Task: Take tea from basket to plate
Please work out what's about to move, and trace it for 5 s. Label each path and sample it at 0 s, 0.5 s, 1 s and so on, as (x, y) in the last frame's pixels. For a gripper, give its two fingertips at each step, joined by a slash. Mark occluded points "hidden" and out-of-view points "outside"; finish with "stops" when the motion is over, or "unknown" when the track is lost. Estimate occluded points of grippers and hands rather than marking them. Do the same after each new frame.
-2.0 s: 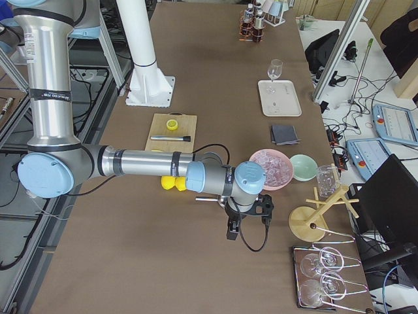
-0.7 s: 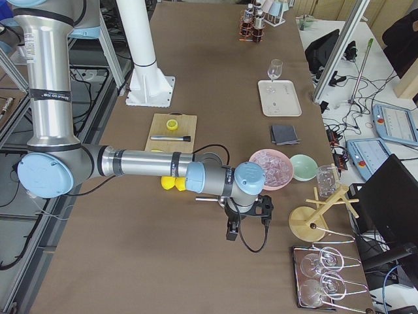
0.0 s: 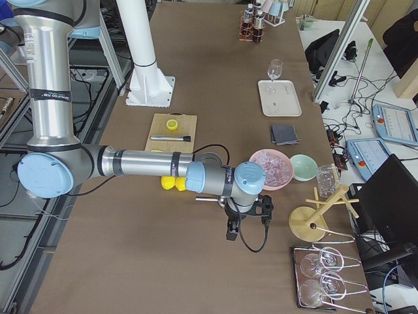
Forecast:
tea bottle with white cap: (258, 26) (258, 26) (258, 26) (258, 26) (256, 26) (255, 26) (256, 27) (254, 31) (249, 36) (243, 41) (237, 51)
copper wire basket: (251, 27) (251, 27) (251, 27) (250, 27) (249, 27) (247, 26) (248, 27) (246, 31) (240, 35) (234, 40) (227, 49)
robot's left gripper: outside outside outside outside outside outside outside outside outside/(250, 0) (246, 2)/(242, 3) (238, 8)/(234, 8)
robot's right gripper: (231, 212)/(229, 235) (231, 212)/(229, 235) (231, 212)/(229, 235) (231, 212)/(229, 235) (232, 212)/(230, 235) (231, 212)/(229, 235) (231, 212)/(228, 236) (231, 211)/(230, 234) (237, 198)/(238, 220) (252, 163)/(258, 183) (255, 134)/(263, 152)

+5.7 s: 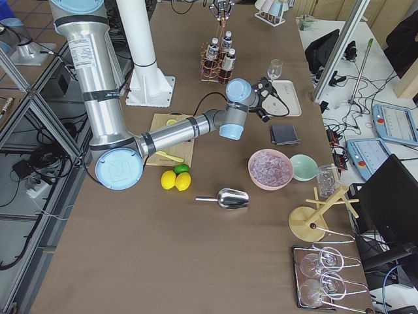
tea bottle with white cap: (227, 66) (223, 73) (220, 79) (218, 83) stops
copper wire basket: (217, 63) (214, 69) (211, 75) (210, 77) stops
robot's left gripper: (225, 26)/(221, 27) (221, 35)/(217, 36) (216, 43)/(212, 43) stops
robot's right gripper: (254, 103)/(266, 117) (252, 87)/(264, 101) (248, 72)/(260, 84) (239, 69)/(252, 79) (230, 63)/(244, 72) (217, 58)/(231, 67) (212, 60)/(226, 67) (212, 62)/(226, 69) (214, 63)/(227, 69) stops

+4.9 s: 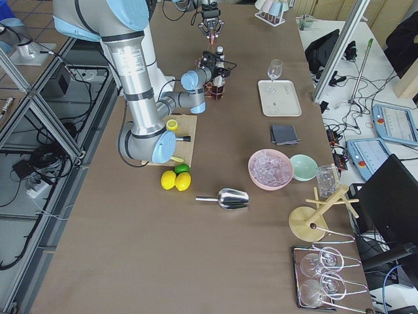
tea bottle with white cap: (218, 83) (219, 83) (221, 80) (227, 73) (232, 65) (240, 62) (252, 65) (269, 75) (281, 83) (281, 88) (280, 92)
copper wire basket: (210, 78) (210, 78) (210, 78) (211, 77) (211, 76) (213, 74) (215, 72) (222, 63) (231, 53) (239, 43) (248, 33)
robot's left gripper: (215, 44)/(211, 44) (215, 44)/(211, 44) (215, 43)/(211, 44) (215, 43)/(211, 44) (215, 42)/(211, 42) (216, 41)/(212, 41) (220, 37)/(216, 38) (229, 27)/(225, 28) (240, 12)/(237, 13) (245, 2)/(242, 3) outside
robot's right gripper: (216, 64)/(229, 69) (221, 66)/(227, 68) (222, 65)/(227, 67) (225, 54)/(230, 56) (232, 45)/(237, 48) (244, 37)/(249, 39) (254, 40)/(259, 43) (277, 55)/(282, 58) (292, 65)/(296, 68) (291, 73)/(295, 77) (289, 76)/(293, 79)

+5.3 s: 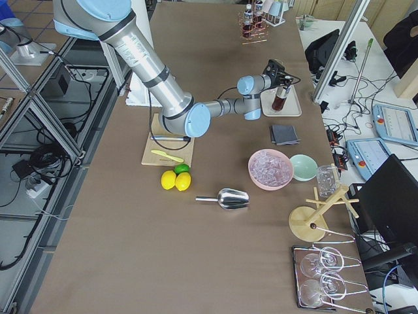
copper wire basket: (253, 27) (253, 26) (253, 25) (247, 27) (246, 28) stops
robot's right gripper: (288, 77)/(292, 80) (285, 75)/(293, 81) (282, 73)/(294, 81) (281, 57)/(293, 65) (275, 78)/(286, 87) (282, 121)/(290, 131) (272, 155)/(274, 169) (257, 184)/(252, 203) (246, 198)/(241, 219) (248, 191)/(243, 212) (245, 192)/(240, 214)

